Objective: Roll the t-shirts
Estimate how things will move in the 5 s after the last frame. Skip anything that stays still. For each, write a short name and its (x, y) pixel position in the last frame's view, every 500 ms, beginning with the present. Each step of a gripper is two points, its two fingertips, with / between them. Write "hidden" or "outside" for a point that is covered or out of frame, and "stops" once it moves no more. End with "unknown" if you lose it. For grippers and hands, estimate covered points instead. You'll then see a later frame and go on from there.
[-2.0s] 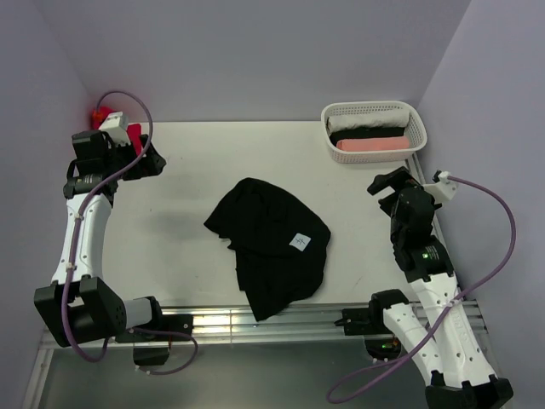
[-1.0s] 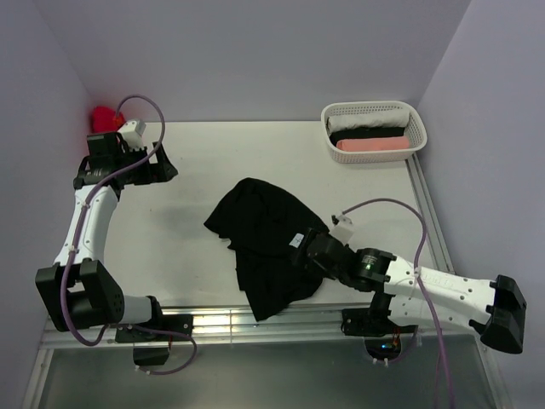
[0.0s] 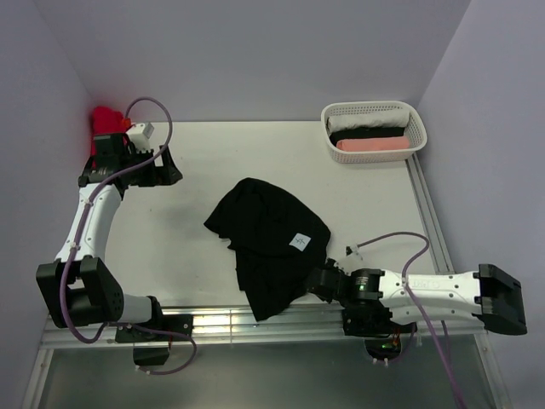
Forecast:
black t-shirt: (271, 243) (274, 231) (283, 224) (290, 220) (297, 216) (300, 215) (298, 203) (281, 170) (262, 156) (266, 186) (264, 193)
robot's left gripper: (157, 177)/(181, 176) (194, 200)/(209, 206) (208, 214)/(220, 221) (219, 213)/(231, 221) (246, 208)/(258, 222) (257, 212)/(268, 227) (261, 194)/(261, 194) (202, 114)/(202, 114) (165, 85)/(165, 85) (188, 196)/(188, 196) (192, 217)/(197, 221)
robot's right gripper: (306, 281)/(307, 282) (334, 204)/(334, 204) (355, 175)/(355, 175) (369, 165)/(369, 165) (370, 160)/(370, 160) (371, 156)/(371, 156) (369, 150)/(369, 150) (364, 111)/(364, 111) (349, 83)/(349, 83) (344, 194)/(344, 194) (336, 204)/(336, 204)

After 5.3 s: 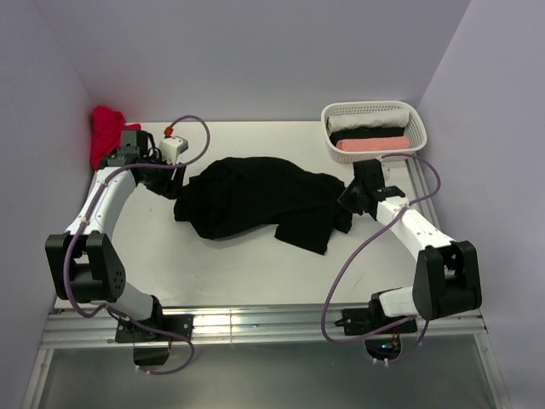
black t-shirt: (263, 199) (263, 199) (263, 199) (263, 198) (263, 198) (262, 198) (262, 198) (263, 189) (260, 162) (263, 169) (268, 181)
robot's left gripper: (170, 188)/(183, 195) (176, 197)/(189, 203) (180, 193)/(192, 199) (188, 203)/(188, 204) (177, 194)/(177, 194) (177, 195)/(177, 195) (176, 195)/(176, 195) (169, 185)/(169, 185) (119, 131)/(119, 131) (81, 99)/(81, 99) (110, 100)/(110, 100)
robot's right gripper: (342, 203)/(342, 203) (342, 204)/(342, 204) (341, 204)/(341, 204) (340, 203)/(340, 203) (337, 195)/(348, 203) (336, 201)/(345, 207) (337, 207)/(346, 213) (341, 192)/(341, 192) (380, 135)/(380, 135) (431, 118)/(431, 118) (399, 97)/(399, 97)

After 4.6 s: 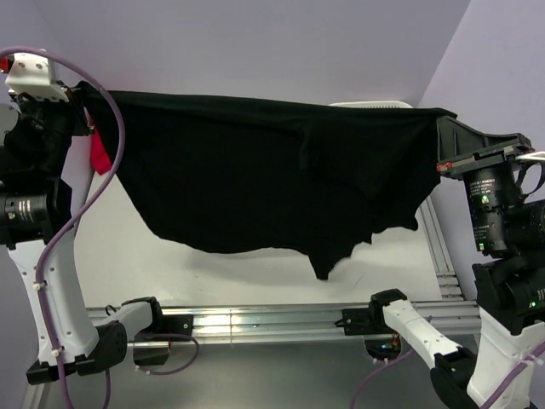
black t-shirt: (264, 172) (269, 184) (232, 137) (252, 118) (245, 165) (243, 175) (243, 175) (243, 175) (243, 175) (244, 177) (246, 187)
robot's left gripper: (79, 88)/(79, 88) (123, 105)/(123, 105) (114, 69)/(114, 69) (109, 88)/(109, 88) (142, 210)/(142, 210) (142, 212)/(142, 212) (142, 208)/(142, 208) (142, 208)/(142, 208) (142, 208)/(142, 208) (141, 210)/(141, 210) (138, 221)/(138, 221)
robot's right gripper: (440, 109)/(440, 109) (373, 90)/(373, 90) (320, 63)/(320, 63) (348, 82)/(348, 82) (331, 209)/(331, 209) (324, 203)/(337, 210) (311, 225)/(320, 229) (304, 228)/(317, 234) (306, 227)/(308, 228) (310, 229)/(310, 229) (317, 262)/(317, 262)

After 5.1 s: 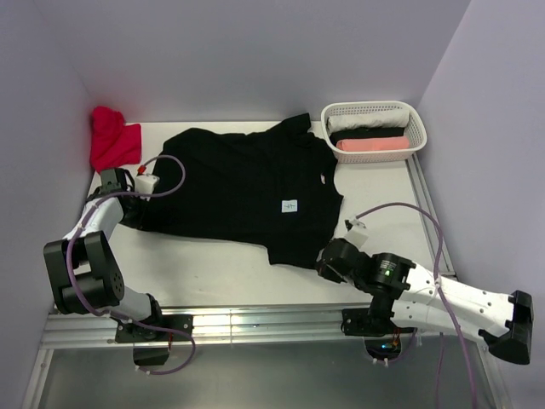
black t-shirt: (246, 189) (245, 189) (243, 180) (246, 177) stops
robot's left gripper: (137, 224)/(137, 224) (136, 220)/(136, 220) (140, 191)/(141, 191) (151, 178)/(151, 178) (154, 173)/(155, 173) (144, 170)/(160, 173) (129, 188)/(148, 188) (136, 204)/(152, 201) (141, 199)/(149, 198) (149, 199)/(149, 199) (150, 198)/(150, 198)
robot's right gripper: (317, 265)/(317, 265) (317, 253)/(317, 253) (320, 198)/(320, 198) (325, 177)/(325, 177) (325, 177)/(325, 177) (322, 178)/(322, 178) (319, 172)/(331, 177) (329, 196)/(341, 203) (324, 201)/(335, 207) (315, 204)/(329, 211) (319, 219)/(334, 226)

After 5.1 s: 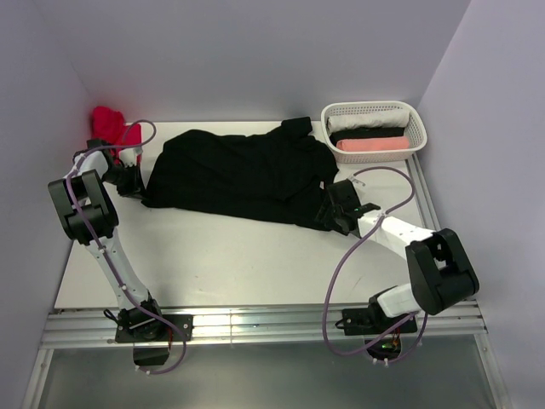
black t-shirt: (246, 176) (246, 179) (245, 184) (242, 199) (241, 207) stops
robot's left gripper: (150, 198)/(150, 198) (150, 198)/(150, 198) (143, 202)/(143, 202) (138, 229)/(138, 229) (131, 233)/(139, 234) (121, 215)/(135, 217) (120, 209)/(133, 211) (121, 209)/(133, 211) (121, 209)/(133, 211) (125, 198)/(138, 200) (149, 199)/(155, 200)
robot's right gripper: (319, 219)/(335, 226) (326, 225)/(326, 226) (335, 229)/(336, 229) (336, 248)/(336, 248) (332, 257)/(347, 263) (312, 235)/(326, 240) (282, 232)/(295, 236) (275, 222)/(278, 223) (269, 210)/(281, 212) (283, 203)/(292, 205) (285, 222)/(287, 223)

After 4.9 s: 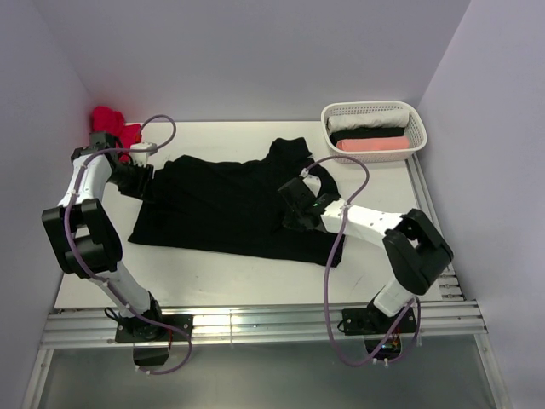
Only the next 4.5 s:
black t-shirt: (241, 207) (241, 207) (241, 207) (241, 207) (241, 207) (241, 207) (242, 207) (241, 210) (239, 220) (238, 225)
robot's left gripper: (148, 198)/(154, 200) (153, 201)/(160, 202) (149, 196)/(163, 197) (119, 218)/(138, 220) (130, 233)/(147, 234) (134, 237)/(150, 235) (146, 236)/(146, 235) (140, 239)/(140, 239) (136, 259)/(136, 259) (110, 225)/(126, 226)
robot's right gripper: (288, 223)/(290, 224) (283, 218)/(289, 220) (298, 212)/(309, 216) (327, 246)/(343, 256) (328, 258)/(342, 268) (332, 260)/(338, 264) (338, 259)/(338, 259) (340, 257)/(340, 257) (342, 272)/(342, 272) (329, 239)/(343, 246)

